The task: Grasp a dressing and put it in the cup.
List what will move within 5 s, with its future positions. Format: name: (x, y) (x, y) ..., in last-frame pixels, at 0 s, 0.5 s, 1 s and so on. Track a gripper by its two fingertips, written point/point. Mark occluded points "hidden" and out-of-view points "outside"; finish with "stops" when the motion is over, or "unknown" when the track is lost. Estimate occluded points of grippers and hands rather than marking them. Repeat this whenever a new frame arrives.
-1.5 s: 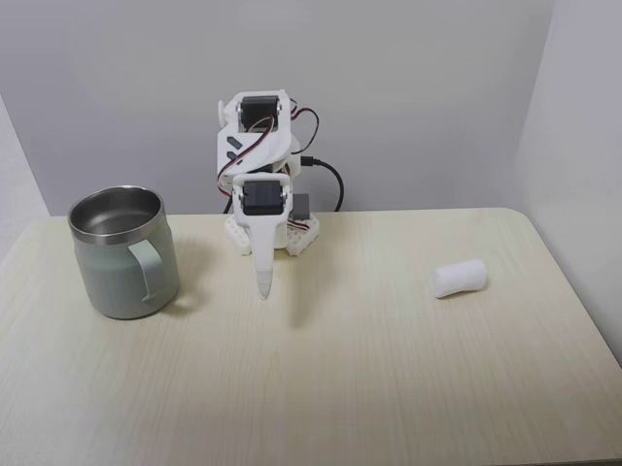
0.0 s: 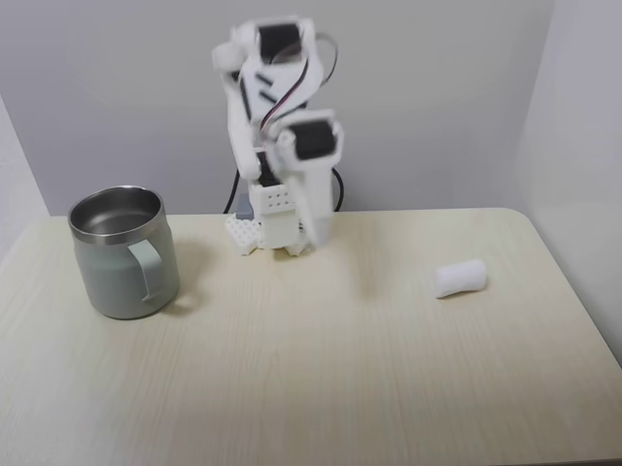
white gauze dressing roll: (460, 279) (460, 279) (460, 279) (458, 278) (453, 275) (443, 274) (462, 228) (380, 216) (218, 212) (138, 198) hidden
white robot gripper: (320, 246)/(314, 239) (393, 241)/(367, 224) (451, 255)/(410, 230) (471, 281)/(427, 254) (466, 286)/(432, 262) (454, 282)/(430, 266) (472, 237)/(446, 227) (390, 232)/(370, 220) (212, 230)/(218, 219) (121, 210)/(144, 200) (91, 206)/(129, 193)

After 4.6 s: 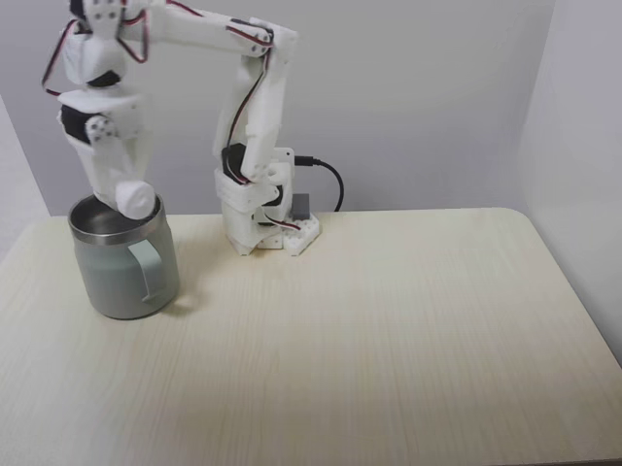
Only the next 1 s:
white robot gripper: (108, 206)/(134, 195) (87, 206)/(127, 192) (66, 206)/(121, 190)

